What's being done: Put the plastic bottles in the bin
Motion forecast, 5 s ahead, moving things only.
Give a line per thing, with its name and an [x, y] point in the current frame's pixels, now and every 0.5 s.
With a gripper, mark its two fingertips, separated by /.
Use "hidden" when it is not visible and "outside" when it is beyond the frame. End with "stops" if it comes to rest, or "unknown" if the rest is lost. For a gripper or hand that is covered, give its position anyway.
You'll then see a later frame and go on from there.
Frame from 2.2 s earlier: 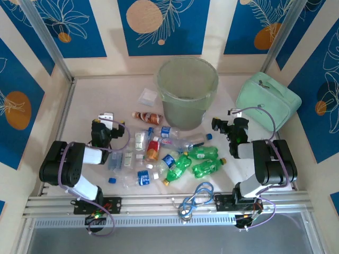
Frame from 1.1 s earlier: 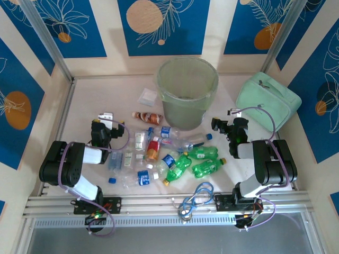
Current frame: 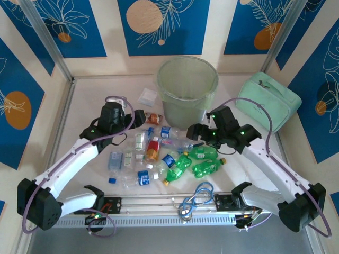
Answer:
clear bottle with pink label: [175, 144] [175, 144] [175, 144] [175, 142] [176, 140] [173, 134] [167, 123] [165, 119] [165, 114] [166, 100] [167, 92]
robot's left gripper: [127, 117]/[142, 114] [134, 118]/[146, 115] [135, 119]/[147, 116] [136, 118]/[147, 115] [136, 119]/[148, 115] [138, 115]/[150, 111] [146, 112]/[154, 105] [150, 105]/[152, 99] [150, 104]/[151, 99] [149, 102]/[150, 98] [154, 52]/[155, 48]
robot's right gripper: [190, 135]/[205, 140] [183, 140]/[196, 145] [180, 142]/[193, 147] [180, 144]/[191, 148] [182, 144]/[190, 148] [186, 137]/[193, 139] [181, 126]/[186, 128] [180, 121]/[185, 124] [177, 120]/[182, 122] [178, 116]/[189, 121] [212, 111]/[225, 120]

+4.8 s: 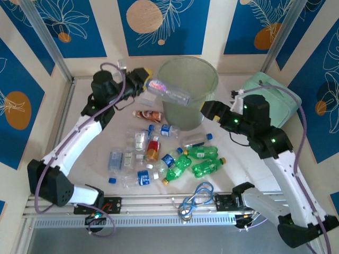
green bottle with yellow cap: [208, 168] [208, 168] [208, 168] [208, 168] [208, 169] [209, 169] [210, 159] [200, 137] [182, 126] [178, 124] [179, 114]
robot's left gripper: [150, 77]/[151, 72] [169, 52]/[172, 48] [171, 68]/[183, 60] [159, 66]/[173, 62] [157, 111]/[166, 109] [158, 111]/[167, 109] [157, 110]/[168, 109] [166, 109]/[175, 111] [181, 116]/[188, 122] [182, 118]/[187, 122] [179, 115]/[184, 119]
robot's right gripper: [202, 107]/[214, 115] [221, 128]/[234, 140] [223, 155]/[234, 168] [222, 156]/[230, 168] [221, 157]/[227, 166] [223, 159]/[227, 165] [228, 148]/[231, 152] [219, 121]/[222, 123] [194, 105]/[197, 106] [191, 102]/[194, 104] [197, 98]/[211, 106]

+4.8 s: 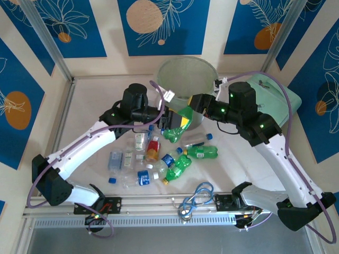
green bottle with yellow cap: [178, 124] [181, 98] [184, 72] [184, 105] hidden hidden hidden hidden hidden hidden hidden
green bottle with yellow cap: [202, 153] [202, 153] [202, 153] [202, 153] [202, 153] [202, 153] [203, 153] [197, 142] [186, 124] [175, 113] [170, 108]
robot's left gripper: [182, 118]/[187, 121] [172, 79]/[182, 84] [180, 65]/[191, 69] [177, 69]/[193, 75] [171, 70]/[189, 76] [155, 99]/[170, 102] [155, 115]/[168, 118] [156, 118]/[170, 120] [166, 123]/[177, 129] [166, 127]/[171, 131] [165, 125]/[168, 127]
robot's right gripper: [190, 101]/[196, 104] [226, 103]/[238, 116] [220, 135]/[231, 149] [217, 146]/[226, 159] [211, 146]/[218, 161] [210, 146]/[217, 160] [211, 148]/[216, 159] [217, 138]/[222, 148] [192, 110]/[202, 114] [180, 95]/[189, 97] [175, 92]/[184, 94]

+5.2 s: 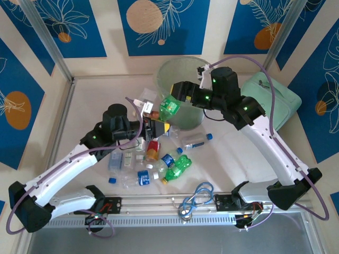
green bottle with yellow cap: [169, 107] [174, 92] [174, 89] [177, 88] [182, 88] [187, 88] [187, 103] hidden hidden hidden hidden
clear bottle with white label: [140, 144] [140, 144] [140, 144] [140, 144] [140, 144] [140, 144] [140, 144] [140, 144] [141, 145] [139, 137] [136, 116]
robot's left gripper: [166, 124]/[168, 125] [174, 115]/[175, 115] [175, 113]/[175, 113] [174, 115]/[175, 115] [137, 110]/[153, 113] [125, 126]/[146, 126] [129, 129]/[147, 130] [134, 132]/[149, 133] [136, 134]/[147, 136] [136, 127]/[147, 128] [124, 102]/[133, 98]
robot's right gripper: [173, 90]/[186, 94] [181, 77]/[189, 84] [172, 78]/[177, 81] [173, 78]/[177, 80] [184, 63]/[191, 67] [185, 73]/[196, 77] [179, 71]/[194, 74] [171, 90]/[187, 89] [170, 96]/[185, 95] [169, 97]/[184, 95] [159, 104]/[173, 101]

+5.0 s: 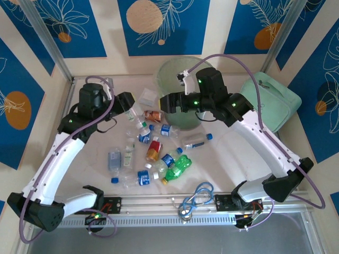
clear bottle with white label: [136, 116] [146, 103] [147, 103] [158, 83] [168, 68] [172, 79] [177, 90] [176, 94] stops
robot's left gripper: [124, 102]/[133, 98] [136, 95]/[141, 89] [138, 94]/[142, 87] [134, 97]/[142, 86] [119, 106]/[132, 97] [118, 115]/[132, 106] [119, 118]/[132, 107] [126, 123]/[136, 111] [132, 114]/[139, 104] [133, 116]/[141, 106] [137, 120]/[143, 111]
robot's right gripper: [160, 103]/[173, 100] [151, 117]/[164, 112] [151, 120]/[160, 116] [155, 113]/[162, 109] [171, 80]/[178, 79] [178, 84]/[185, 83] [174, 84]/[188, 84] [176, 86]/[190, 85] [171, 102]/[185, 100] [171, 105]/[184, 103] [173, 106]/[186, 104]

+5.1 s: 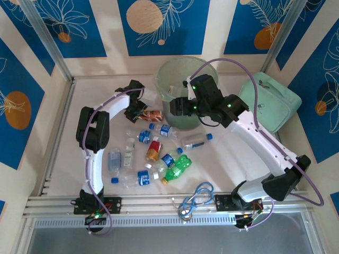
brown coffee bottle: [149, 116] [150, 118] [149, 114] [146, 107] [150, 104] [151, 105] [151, 105] [153, 102] [165, 84] [188, 73] [195, 85]
robot's left gripper: [137, 120]/[143, 112] [138, 119]/[142, 113] [136, 110]/[140, 106] [134, 99]/[137, 94] [141, 89]/[144, 86] [144, 90]/[146, 87] [144, 91]/[146, 88] [142, 93]/[148, 84] [119, 101]/[132, 92] [97, 142]/[115, 132] [98, 159]/[114, 150]
robot's right gripper: [174, 106]/[187, 104] [178, 106]/[192, 104] [176, 105]/[189, 104] [163, 98]/[177, 96] [150, 105]/[166, 102] [147, 114]/[161, 109] [146, 115]/[159, 111] [148, 114]/[158, 111] [162, 89]/[171, 88] [184, 81]/[194, 82] [186, 78]/[201, 78]

